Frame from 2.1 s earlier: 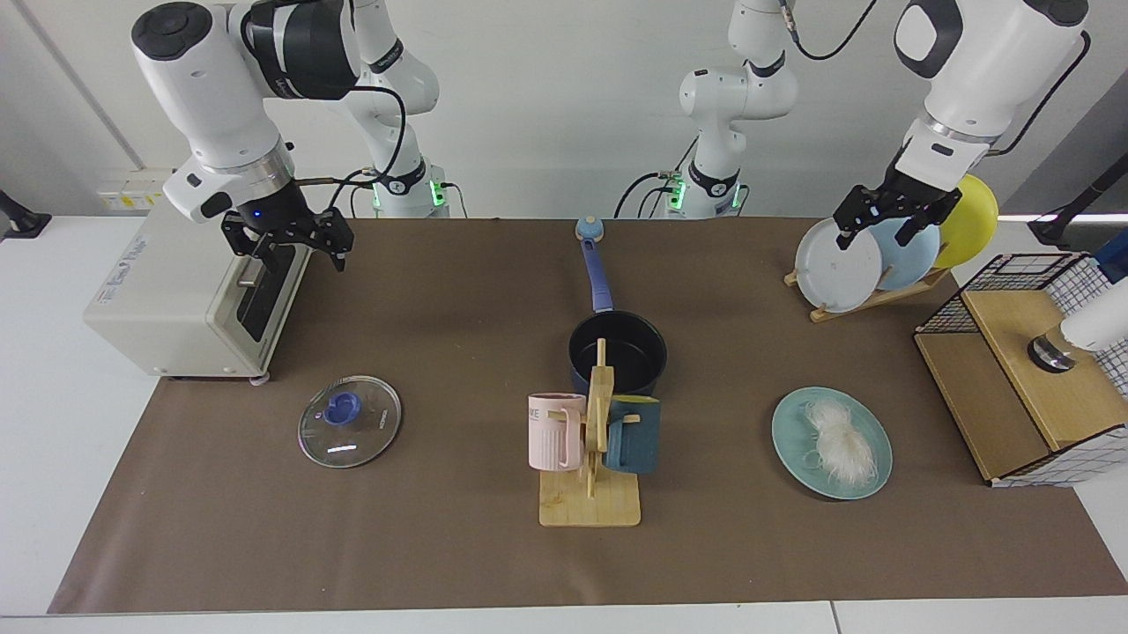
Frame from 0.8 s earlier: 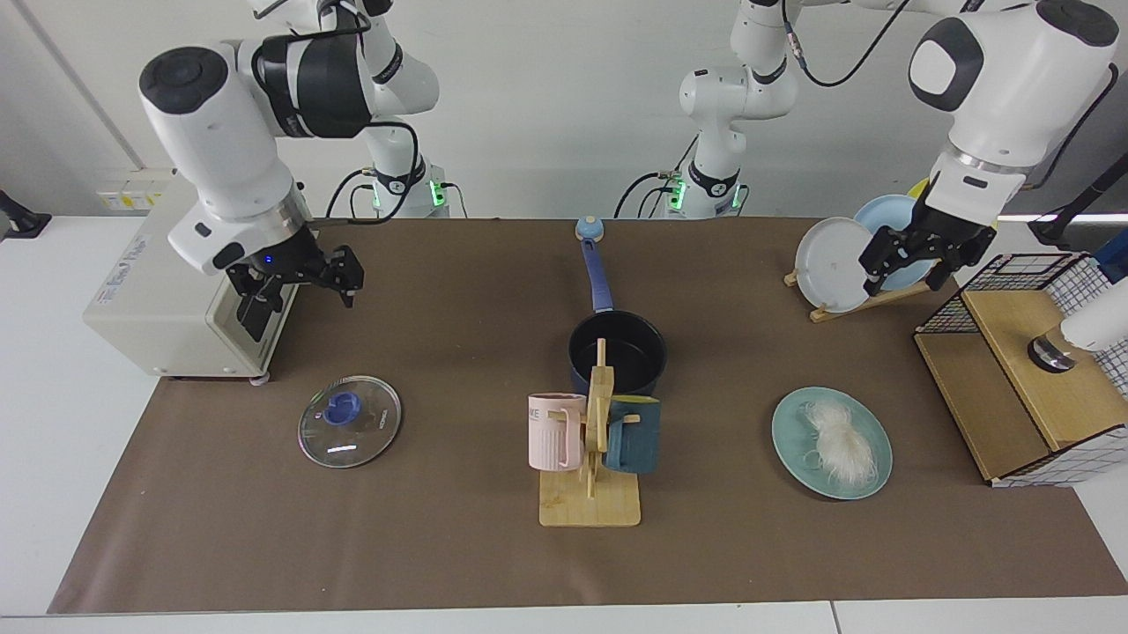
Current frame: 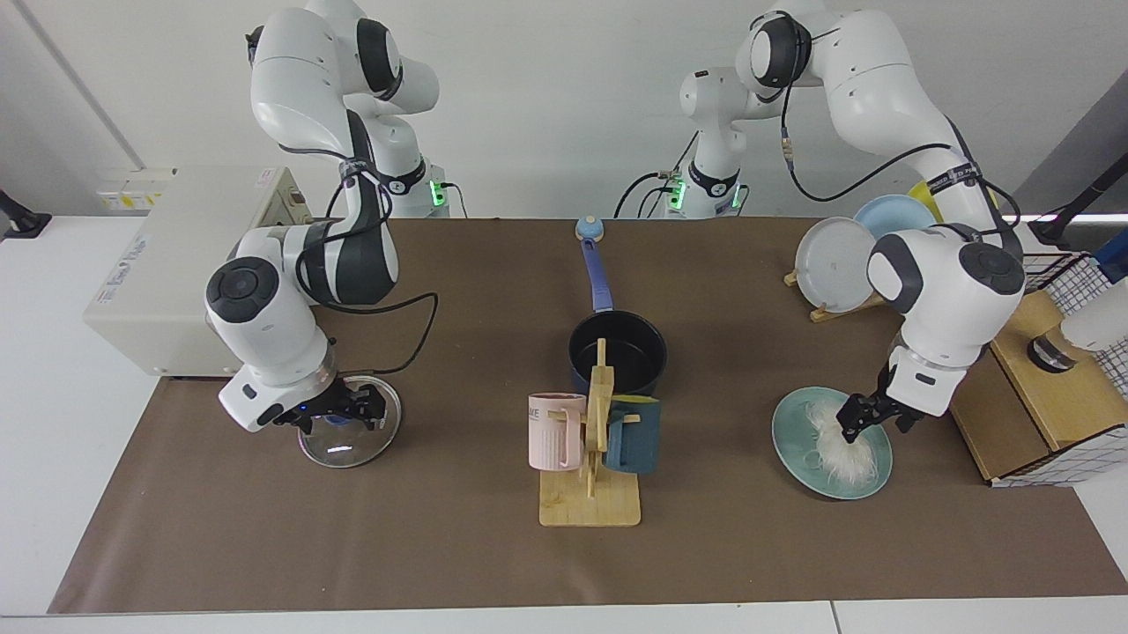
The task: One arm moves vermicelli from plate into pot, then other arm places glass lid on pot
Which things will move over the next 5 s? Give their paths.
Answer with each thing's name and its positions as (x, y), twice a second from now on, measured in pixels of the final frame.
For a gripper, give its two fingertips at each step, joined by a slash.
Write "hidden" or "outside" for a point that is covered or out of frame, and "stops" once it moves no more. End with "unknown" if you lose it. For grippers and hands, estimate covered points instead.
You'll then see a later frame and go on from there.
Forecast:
white vermicelli bundle: (841, 442) (843, 444) (848, 446) (845, 361) (707, 317) (629, 334) (622, 353) (613, 366) stops
glass lid with blue knob: (349, 421) (349, 421) (349, 421) (349, 421) (347, 422) (348, 419) (343, 375) (383, 316) (495, 295) (576, 310) (614, 348)
robot's left gripper: (841, 447)/(890, 438) (819, 446)/(869, 443) (829, 450)/(855, 446) (841, 375)/(865, 372) (667, 311)/(691, 309) (614, 335)/(635, 335) (597, 362)/(616, 361) (623, 358)/(669, 353) (779, 306)/(834, 295) (840, 289)/(896, 278) (834, 286)/(890, 277)
robot's right gripper: (315, 432)/(371, 429) (315, 422)/(368, 420) (322, 416)/(374, 415) (323, 412)/(375, 411) (326, 414)/(360, 414) (330, 409)/(367, 408) (314, 349)/(354, 347) (350, 301)/(391, 300) (487, 266)/(525, 268) (574, 318)/(610, 321) (601, 336)/(636, 337)

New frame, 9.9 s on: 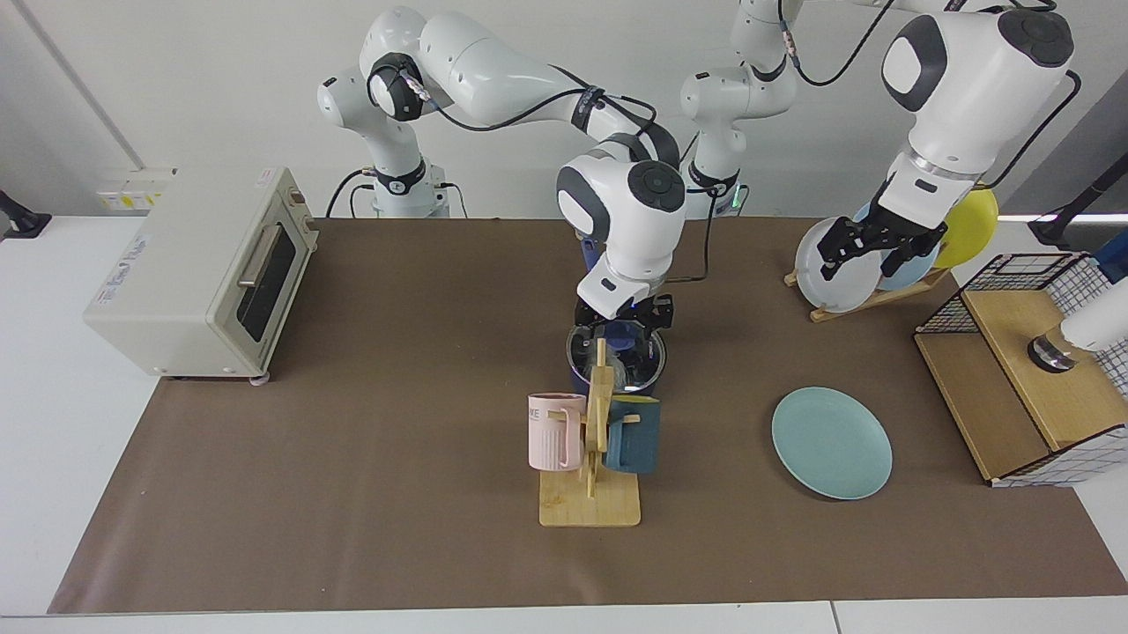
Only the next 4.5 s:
robot's right gripper: (598, 341)/(649, 341) (596, 359)/(648, 360) (601, 365)/(652, 365) (600, 366)/(651, 365) (594, 331)/(649, 330) (494, 263)/(556, 265) (373, 274)/(434, 274) (346, 296)/(402, 297) (299, 291)/(358, 290) (295, 286)/(355, 284)

